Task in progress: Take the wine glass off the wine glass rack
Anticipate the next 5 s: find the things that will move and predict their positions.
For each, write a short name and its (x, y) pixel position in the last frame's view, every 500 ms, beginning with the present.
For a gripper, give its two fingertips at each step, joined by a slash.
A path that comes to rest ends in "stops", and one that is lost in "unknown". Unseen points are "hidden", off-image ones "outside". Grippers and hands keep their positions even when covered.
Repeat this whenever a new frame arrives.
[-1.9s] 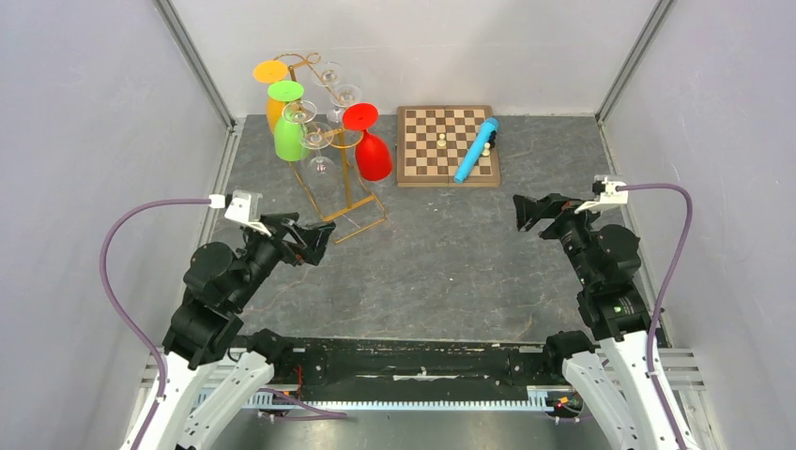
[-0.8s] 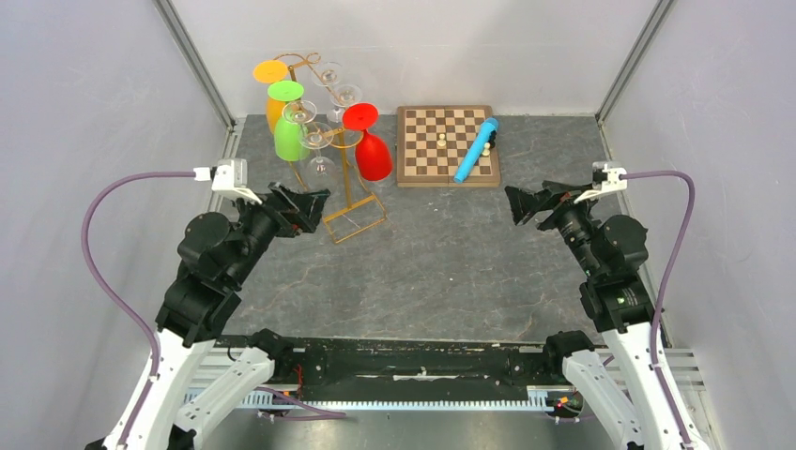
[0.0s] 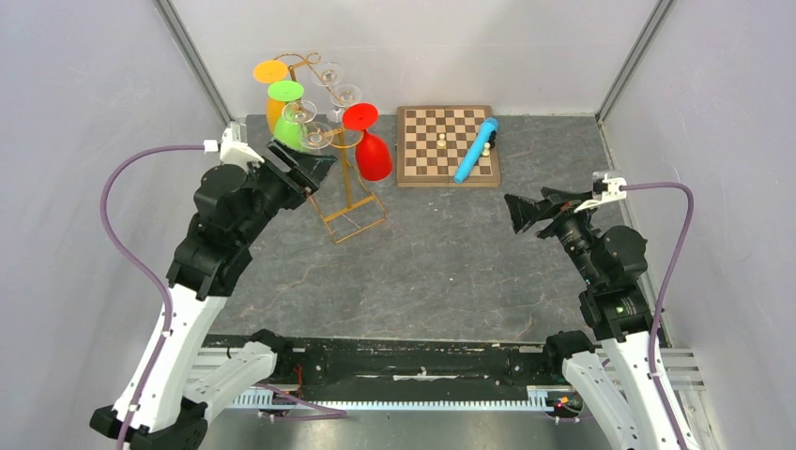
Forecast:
clear wine glass: (321, 160) (321, 160) (321, 160) (321, 160) (321, 160) (318, 157) (317, 155) (315, 155) (309, 154) (304, 156) (315, 167)
robot's left gripper: (316, 171)/(333, 157) (301, 160)/(309, 145) (296, 155)/(301, 143) (301, 144)/(303, 136) (303, 141)/(305, 136) (305, 137)/(305, 137) (306, 136)/(306, 136) (306, 134)/(306, 134) (294, 132)/(294, 132) (287, 132)/(287, 132) (292, 147)/(292, 147)
robot's right gripper: (508, 193)/(542, 188) (506, 197)/(539, 191) (504, 199)/(537, 194) (504, 200)/(537, 194) (504, 199)/(536, 194) (502, 202)/(534, 197) (501, 203)/(533, 198) (501, 203)/(533, 198) (501, 203)/(533, 198) (501, 203)/(532, 199) (497, 210)/(528, 207)

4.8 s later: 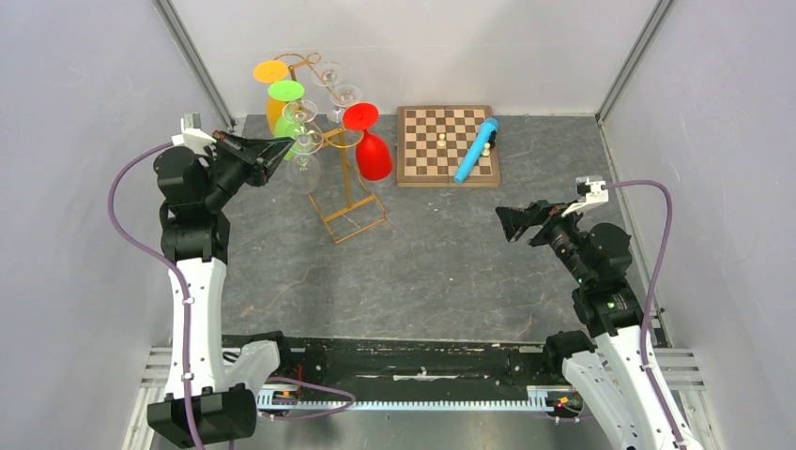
clear wine glass: (303, 159) (339, 184) (375, 208) (401, 239) (427, 270) (427, 280) (417, 254) (423, 247) stops
robot's left gripper: (290, 139)/(290, 139) (307, 164)/(307, 164) (363, 203)/(363, 203) (398, 231)/(398, 231) (423, 262)/(423, 262) (426, 273)/(426, 273) (432, 281)/(432, 281) (440, 288)/(440, 288) (447, 289)/(447, 289) stops
robot's right gripper: (499, 207)/(530, 203) (494, 219)/(526, 216) (485, 230)/(515, 228) (479, 243)/(505, 239) (473, 244)/(496, 240) (454, 254)/(475, 246) (443, 257)/(462, 249) (433, 264)/(451, 255) (427, 271)/(442, 262) (429, 268)/(435, 264) (429, 265)/(429, 265)

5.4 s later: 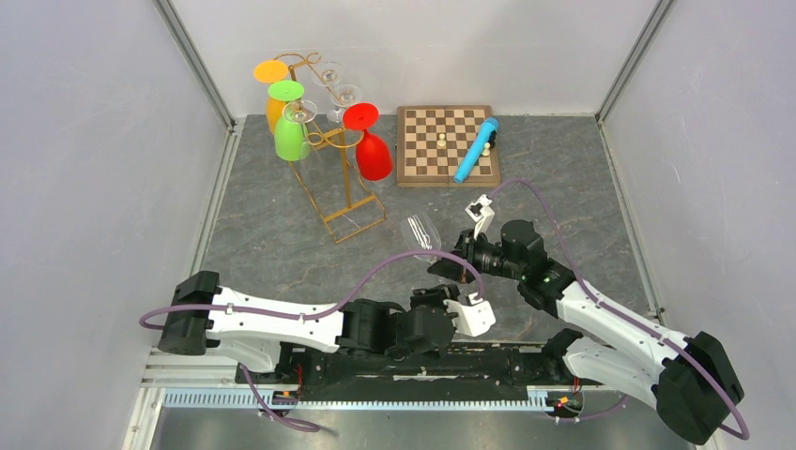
clear wine glass: (428, 249) (437, 245) (451, 239) (460, 235) (453, 241) (437, 252) (429, 258) (426, 259) (424, 256) (421, 256) (410, 254)
robot's left gripper: (445, 286)/(450, 300) (440, 276)/(453, 301) (424, 251)/(444, 274) (407, 235)/(431, 250) (395, 228)/(416, 229) (390, 236)/(406, 229) (389, 239)/(401, 233) (390, 245)/(400, 240) (392, 247)/(399, 243) (397, 248)/(397, 248) (395, 248)/(395, 248)
robot's right gripper: (430, 267)/(431, 267) (438, 269)/(439, 269) (453, 257)/(454, 256) (466, 248)/(467, 248) (468, 249)/(469, 249) (451, 262)/(451, 261) (444, 265)/(444, 263) (439, 263)/(440, 262) (439, 261)/(439, 260) (436, 261)/(436, 260) (432, 262)/(437, 252)

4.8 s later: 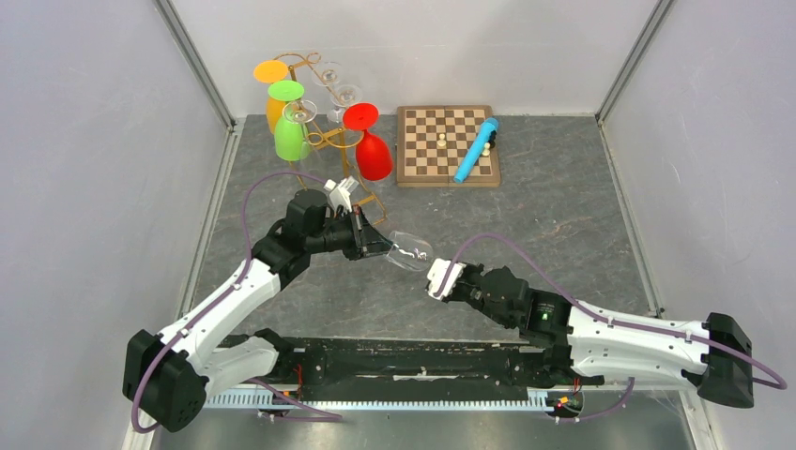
clear wine glass: (419, 256) (392, 250) (364, 244) (327, 244) (306, 242) (293, 234) stops
robot's left gripper: (396, 248)/(396, 248) (387, 249)/(387, 249) (346, 234)/(346, 234) (306, 241)/(306, 241) (287, 235)/(287, 235) (276, 223)/(276, 223) (275, 222)/(275, 222) (275, 224)/(275, 224) (269, 226)/(279, 223) (260, 219)/(276, 215) (261, 208)/(279, 204)
robot's right gripper: (434, 262)/(437, 257) (430, 259)/(439, 243) (435, 258)/(449, 239) (432, 260)/(449, 239) (427, 263)/(445, 242) (421, 269)/(437, 247) (421, 270)/(438, 247) (423, 272)/(440, 248) (425, 273)/(444, 247) (424, 270)/(448, 240) (417, 226)/(449, 200)

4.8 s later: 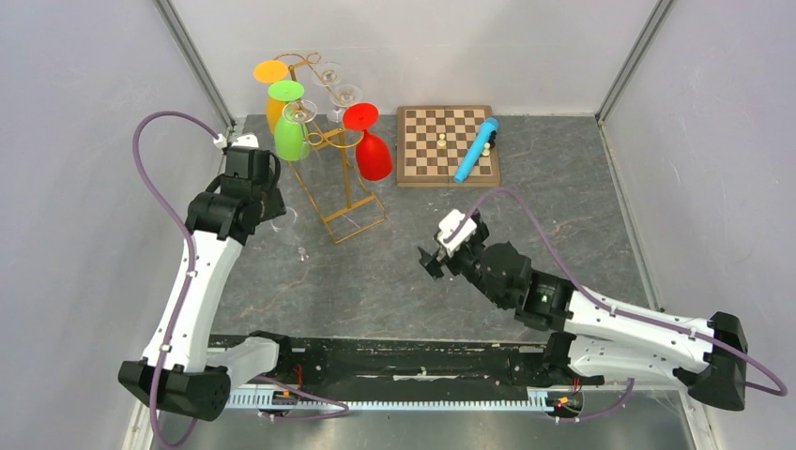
red wine glass: (368, 143) (368, 143) (368, 143) (368, 143) (368, 143) (367, 144) (368, 143) (367, 134) (367, 127) (370, 123) (372, 121)
robot's left gripper: (257, 210)/(274, 205) (275, 213)/(293, 211) (309, 227)/(325, 227) (333, 230)/(346, 232) stops
robot's right gripper: (420, 244)/(450, 216) (407, 184)/(441, 163) (399, 126)/(426, 119) (380, 107)/(397, 110) (374, 105)/(384, 109) (373, 104)/(379, 107) (373, 107)/(379, 110) (374, 112)/(376, 114) (373, 109)/(373, 110) (376, 107)/(376, 107) (381, 101)/(381, 101)

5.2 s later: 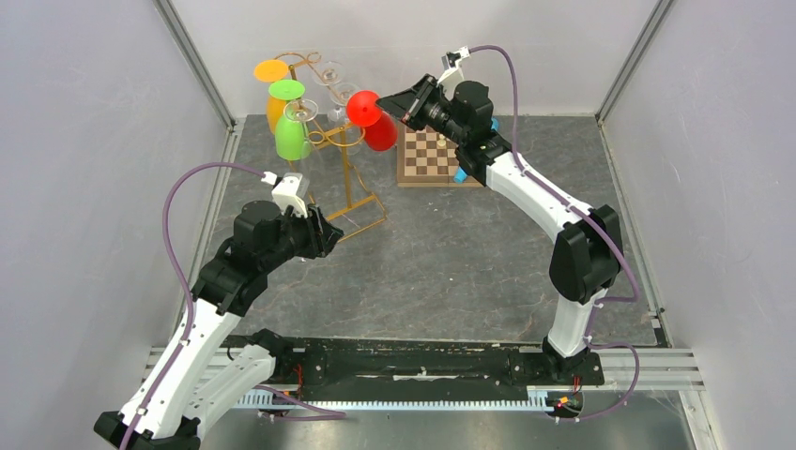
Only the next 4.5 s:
red wine glass: (372, 121) (371, 122) (376, 121) (386, 117) (405, 132) (422, 169) (434, 201) (433, 218) (424, 230) (411, 232)
robot's left gripper: (329, 230)/(341, 231) (329, 230)/(341, 232) (329, 230)/(341, 232) (329, 230)/(341, 232) (329, 230)/(341, 232) (342, 235)/(353, 237) (365, 237)/(375, 237) (390, 244)/(399, 243) (398, 243)/(407, 241) (400, 249)/(410, 246)
robot's right gripper: (381, 100)/(381, 100) (381, 98)/(381, 98) (386, 97)/(386, 97) (394, 90)/(394, 91) (419, 110)/(419, 110) (434, 166)/(434, 166) (437, 200)/(437, 200) (432, 238)/(432, 238) (426, 262)/(426, 262) (411, 273)/(412, 272)

